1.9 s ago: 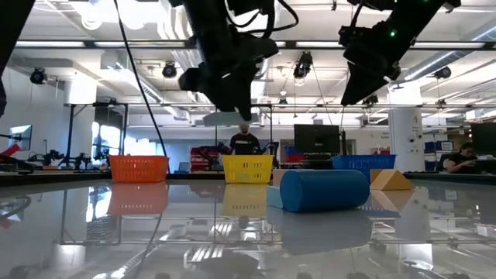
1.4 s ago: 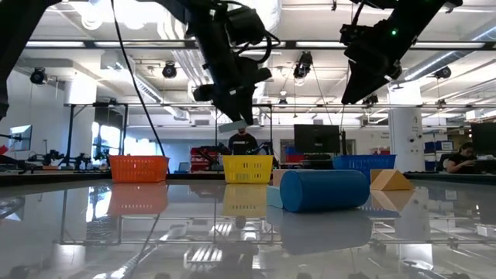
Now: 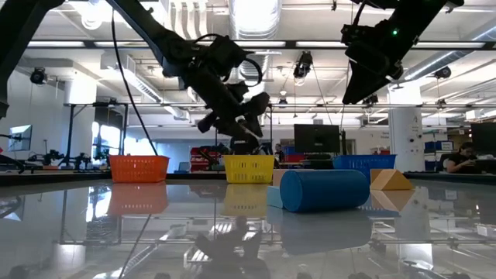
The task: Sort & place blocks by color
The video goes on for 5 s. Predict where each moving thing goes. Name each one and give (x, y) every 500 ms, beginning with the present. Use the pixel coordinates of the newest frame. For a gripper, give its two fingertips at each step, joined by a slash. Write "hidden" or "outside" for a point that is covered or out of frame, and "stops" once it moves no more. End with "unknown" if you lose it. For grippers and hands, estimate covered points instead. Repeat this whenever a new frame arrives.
orange block: (382, 179) (382, 179) (382, 179) (382, 179) (382, 179) (376, 174) (368, 168) (360, 161) (284, 73) (250, 17) (246, 6)
robot's left gripper: (245, 136)/(256, 133) (260, 93)/(269, 89) (248, 60)/(252, 54) (226, 45)/(227, 38) (222, 38)/(223, 31) (222, 36)/(224, 29) (223, 34)/(226, 26) (223, 38)/(226, 28) (219, 24)/(220, 9) (222, 20)/(223, 2) (232, 15)/outside
robot's right gripper: (347, 98)/(353, 98) (347, 98)/(354, 99) (358, 113)/(369, 117) (365, 137)/(377, 139) (375, 149)/(389, 148) (377, 173)/(392, 167) (375, 174)/(382, 171) (356, 155)/(362, 155) (275, 59)/(278, 66) outside/(246, 11) outside/(246, 5)

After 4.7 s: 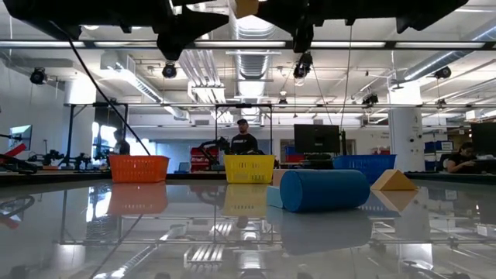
orange block: (247, 6) (246, 6) (246, 5) (246, 8) (247, 10) (247, 18) (248, 24) (248, 82) (249, 172) hidden hidden
robot's left gripper: (226, 21)/outside (235, 11)/outside (248, 13)/outside (246, 14)/outside (246, 15)/outside (247, 25)/(248, 8) (247, 28)/(248, 11) (247, 28)/(247, 11) (246, 35)/(247, 18) (239, 110)/(243, 101) (287, 125)/(294, 120)
robot's right gripper: outside/(246, 6) outside/(246, 2) outside/(246, 2) outside/(246, 6) outside/(245, 8) (245, 10)/(246, 20) (247, 8)/(249, 19) (248, 2)/(251, 25) (259, 7)/(261, 32) (329, 87)/(330, 100) (341, 92)/(342, 106)

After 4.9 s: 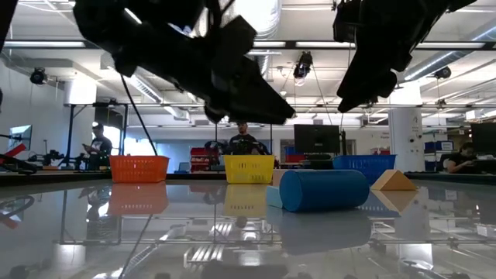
orange block: hidden hidden hidden hidden hidden hidden (251, 152) (193, 154) (136, 156) hidden hidden
robot's left gripper: (278, 117)/(285, 111) (290, 146)/(298, 143) (290, 154)/(304, 151) (289, 173)/(304, 172) (286, 177)/(294, 179) (285, 173)/(291, 175) (212, 124)/(214, 127) (142, 123)/(145, 127) (129, 146)/(130, 151) stops

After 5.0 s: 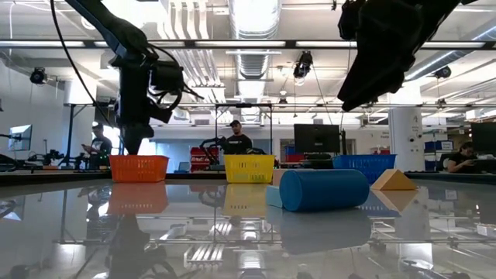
orange block: (284, 181) (284, 181) (284, 181) (284, 181) (284, 181) (284, 181) (284, 181) (269, 148) (254, 115) (237, 12) (237, 3)
robot's left gripper: (129, 147)/(131, 154) (141, 131)/(144, 137) (189, 89)/(196, 86) (205, 60)/(211, 49) (206, 58)/(212, 48) (206, 58)/(212, 48) (206, 58)/(211, 48) (206, 58)/(211, 48) (209, 51)/(213, 40) (203, 25)/(202, 7) (216, 4)/outside
robot's right gripper: (343, 96)/(346, 105) (344, 90)/(342, 101) (317, 100)/(311, 106) (314, 99)/(301, 107) (305, 146)/(290, 143) (301, 157)/(284, 155) (292, 173)/(278, 169) (289, 179)/(280, 176) (278, 147)/(271, 147) outside/(239, 7) outside

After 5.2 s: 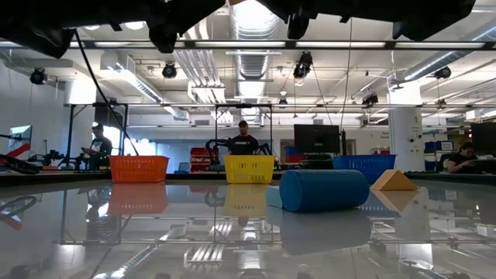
orange block: (236, 0) hidden hidden (209, 54) (141, 136) hidden hidden hidden hidden hidden hidden
robot's left gripper: (221, 0)/outside outside outside (198, 65)/(206, 61) (133, 140)/(141, 141) (121, 150)/(133, 152) (137, 136)/(150, 136) (181, 86)/(185, 77) (185, 80)/(188, 69) stops
robot's right gripper: outside outside outside (261, 11)/(272, 25) (274, 39)/(284, 49) (271, 56)/(282, 63) (275, 65)/(286, 72) (311, 114)/(313, 120) (307, 109)/(296, 119) (289, 173)/(280, 173) (279, 183)/(277, 183)

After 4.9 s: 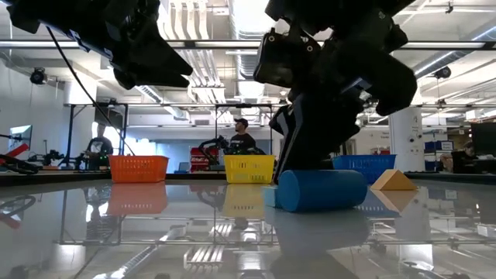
light green flat block: (277, 197) (270, 193) (269, 193) (269, 192) (267, 146) (259, 120) (250, 137) (248, 165) (248, 174) stops
blue cylinder: (322, 191) (296, 188) (300, 188) (303, 188) (309, 189) stops
robot's left gripper: (185, 80)/(188, 69) (185, 81)/(188, 71) (185, 81)/(188, 71) (185, 80)/(189, 70) (185, 63)/(192, 62) (178, 34)/(186, 34) (172, 35)/(179, 35) stops
robot's right gripper: (284, 185)/(281, 185) (271, 154)/(270, 154) (297, 168)/(286, 167) (265, 197)/(260, 192) (251, 158)/(249, 156) (244, 108)/(245, 107) (242, 138)/(244, 138) (241, 163)/(244, 161) (239, 127)/(243, 128) (234, 68)/(235, 78) (262, 55)/(264, 73)

